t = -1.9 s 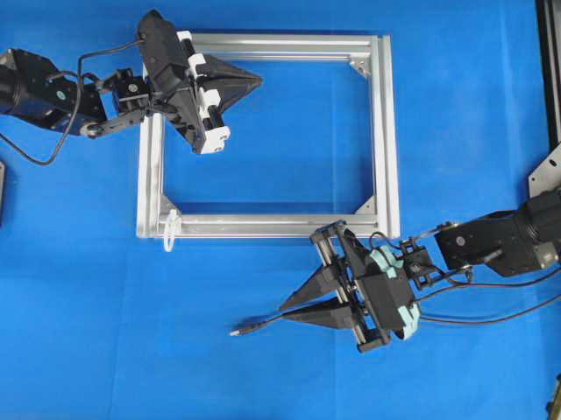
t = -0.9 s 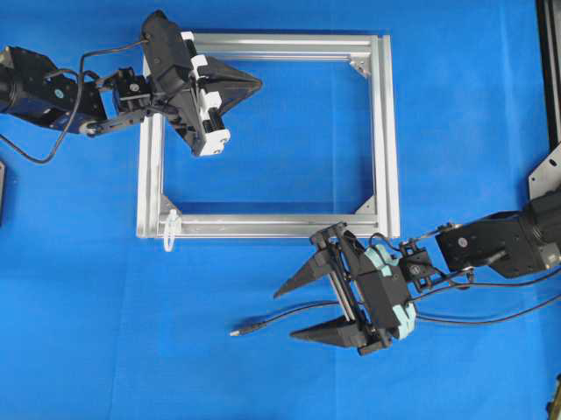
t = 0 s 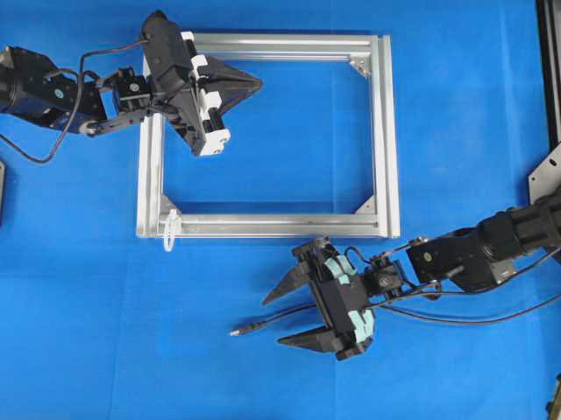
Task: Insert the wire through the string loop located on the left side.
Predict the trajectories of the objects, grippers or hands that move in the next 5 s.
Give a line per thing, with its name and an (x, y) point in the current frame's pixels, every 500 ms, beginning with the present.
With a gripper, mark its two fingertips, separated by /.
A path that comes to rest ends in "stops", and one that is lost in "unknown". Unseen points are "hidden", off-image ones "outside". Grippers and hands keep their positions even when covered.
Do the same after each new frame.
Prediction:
black wire with plug: (396, 313) (396, 313) (395, 307) (393, 306) (393, 303) (394, 303) (394, 303) (394, 303) (390, 277) (388, 257) (383, 254)
robot's right gripper: (284, 352)/(265, 296) (280, 334)/(271, 310) (273, 317)/(273, 317) (270, 319)/(270, 319) (276, 314)/(276, 313) (277, 314)/(276, 313) (277, 314)/(276, 313) (276, 314)/(276, 313) (267, 278)/(267, 278) (262, 232)/(262, 232) (247, 234)/(247, 234)

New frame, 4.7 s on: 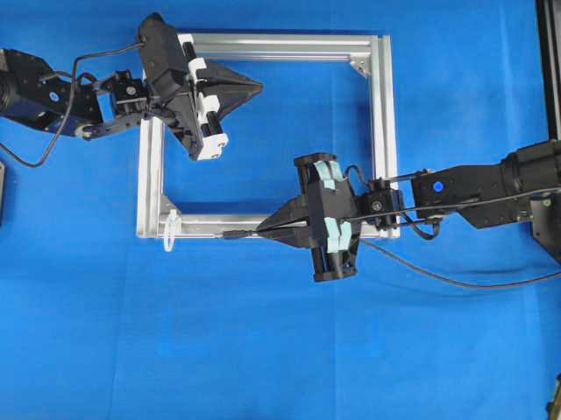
black wire with plug: (388, 254) (378, 255) (370, 255) (370, 255) (370, 255) (370, 255) (369, 255) (365, 256) (350, 264) (346, 267) (344, 266)
robot's left gripper: (262, 85)/(263, 89) (262, 86)/(263, 90) (262, 87)/(263, 90) (262, 87)/(263, 90) (262, 87)/(263, 91) (262, 87)/(263, 91) (262, 88)/(264, 91) (263, 89)/(264, 93) (262, 92)/(263, 96) (258, 95)/(259, 99) (227, 82)/(229, 85)
robot's right gripper: (262, 233)/(262, 232) (231, 233)/(231, 232) (225, 230)/(225, 229) (225, 229)/(225, 229) (225, 229)/(225, 229) (225, 229)/(225, 229) (225, 229)/(225, 229) (216, 231)/(216, 230) (182, 234)/(182, 234) (178, 236)/(178, 236) (174, 233)/(174, 232)

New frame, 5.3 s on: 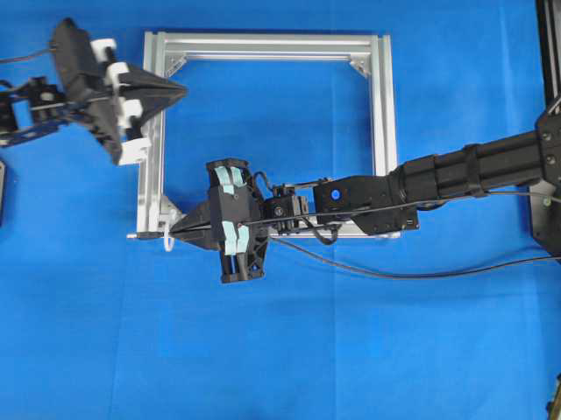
robot's left gripper: (183, 89)/(184, 92) (152, 91)/(154, 95) (155, 136)/(155, 140) (143, 198)/(142, 203) (142, 202)/(141, 206) (140, 209)/(137, 225) (142, 193)/(128, 256) (152, 204)/(141, 262) (157, 208)/(147, 264) (157, 208)/(147, 264) (156, 218)/(149, 254)

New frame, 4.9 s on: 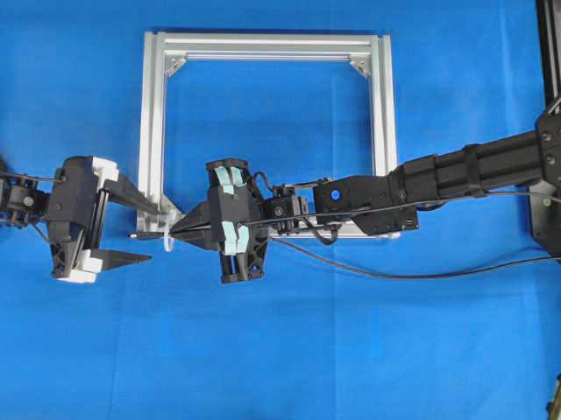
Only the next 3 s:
black wire with plug: (344, 266) (344, 268) (344, 268) (340, 270) (327, 275) (310, 278) (309, 277)
robot's left gripper: (157, 210)/(148, 262) (154, 231)/(152, 240) (154, 231)/(152, 240) (154, 231)/(152, 240) (125, 229)/(123, 238) (79, 223)/(77, 232) (81, 225)/(80, 234)
robot's right gripper: (173, 233)/(173, 233) (174, 234)/(174, 234) (178, 236)/(178, 232) (184, 275)/(181, 213) (189, 276)/(185, 213) stops

